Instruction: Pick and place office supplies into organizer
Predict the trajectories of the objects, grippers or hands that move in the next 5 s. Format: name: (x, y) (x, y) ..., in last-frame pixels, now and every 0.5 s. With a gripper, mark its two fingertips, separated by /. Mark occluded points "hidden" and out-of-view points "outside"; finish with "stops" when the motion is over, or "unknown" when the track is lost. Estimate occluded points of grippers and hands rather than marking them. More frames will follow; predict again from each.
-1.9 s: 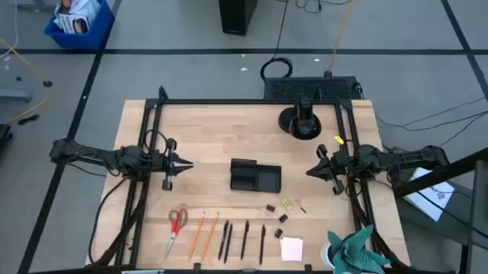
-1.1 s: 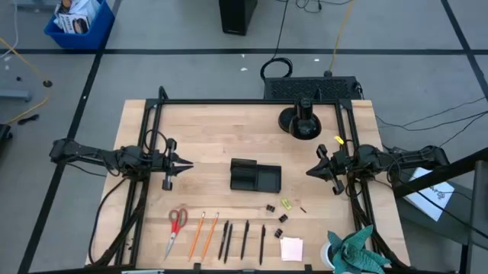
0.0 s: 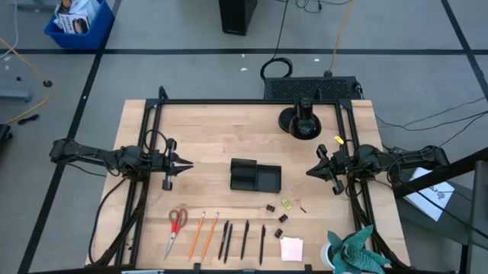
robot's left gripper: (194, 164)/(194, 167) (194, 164)/(194, 167) (194, 164)/(194, 167) (194, 164)/(194, 167) (194, 164)/(194, 167) (194, 164)/(194, 167) (194, 164)/(194, 167) (194, 163)/(193, 166) (193, 163)/(192, 165) (198, 175)/(198, 175) (200, 191)/(200, 191)

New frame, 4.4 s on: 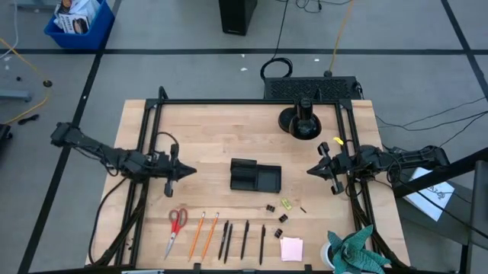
robot's left gripper: (197, 172)/(197, 172) (200, 190)/(200, 191) (206, 206)/(206, 206) (192, 224)/(193, 224) (199, 234)/(199, 234) (202, 223)/(202, 224) (201, 222)/(203, 224) (200, 215)/(209, 221) (201, 218)/(208, 223) (199, 219)/(205, 224) (196, 221)/(202, 226)

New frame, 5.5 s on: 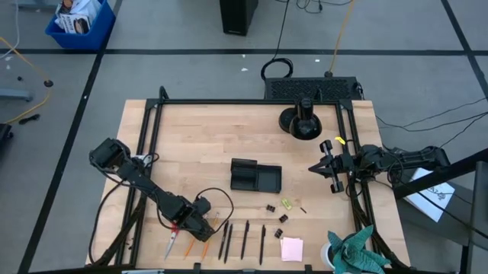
orange pencil: (197, 234) (199, 232) (201, 229) (203, 227) hidden hidden (254, 166) (255, 163) stops
robot's left gripper: (197, 218)/(201, 223) (200, 216)/(202, 219) (206, 217)/(207, 217) (212, 211)/(212, 212) (231, 212)/(232, 213) (251, 184)/(251, 185) (258, 163)/(257, 165) (265, 157)/(265, 158) (264, 156)/(263, 157) (264, 160)/(264, 161) (263, 160)/(263, 161)

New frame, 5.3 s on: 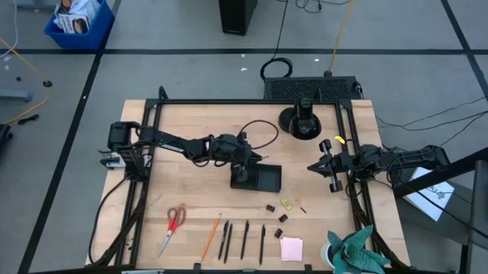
robot's left gripper: (261, 157)/(262, 159) (262, 154)/(262, 155) (263, 158)/(263, 160) (258, 159)/(258, 161) (258, 162)/(258, 163) (259, 157)/(259, 163) (238, 166)/(240, 172) (224, 215)/(224, 216) (218, 223)/(221, 227) (218, 216)/(225, 225) (216, 214)/(222, 224)

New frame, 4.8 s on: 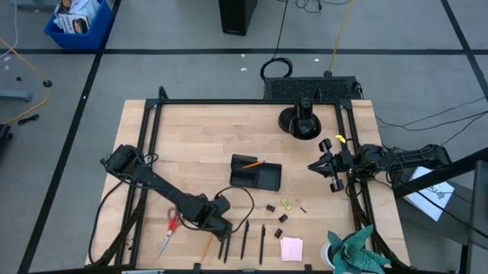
orange pencil: (211, 237) (211, 237) (211, 237) (211, 237) (211, 237) hidden hidden (231, 214) (243, 198) (256, 182) (261, 170)
robot's left gripper: (216, 214)/(223, 223) (216, 215)/(222, 224) (213, 218)/(220, 227) (213, 220)/(217, 227) (218, 225)/(218, 225) (221, 220)/(221, 220) (226, 217)/(226, 217) (245, 217)/(245, 218) (262, 207)/(262, 208) (268, 180)/(267, 182) (270, 176)/(270, 177)

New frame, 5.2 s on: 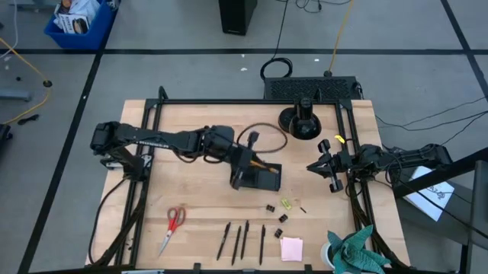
orange pencil: (262, 166) (258, 149) (256, 153) (253, 157) stops
robot's left gripper: (270, 168)/(270, 168) (266, 150)/(266, 151) (259, 153)/(259, 154) (258, 156)/(258, 156) (260, 158)/(260, 159) (257, 157)/(257, 158) (256, 158)/(256, 160) (256, 158)/(256, 160) (255, 153)/(255, 161) (240, 149)/(241, 157) (236, 141)/(236, 141)

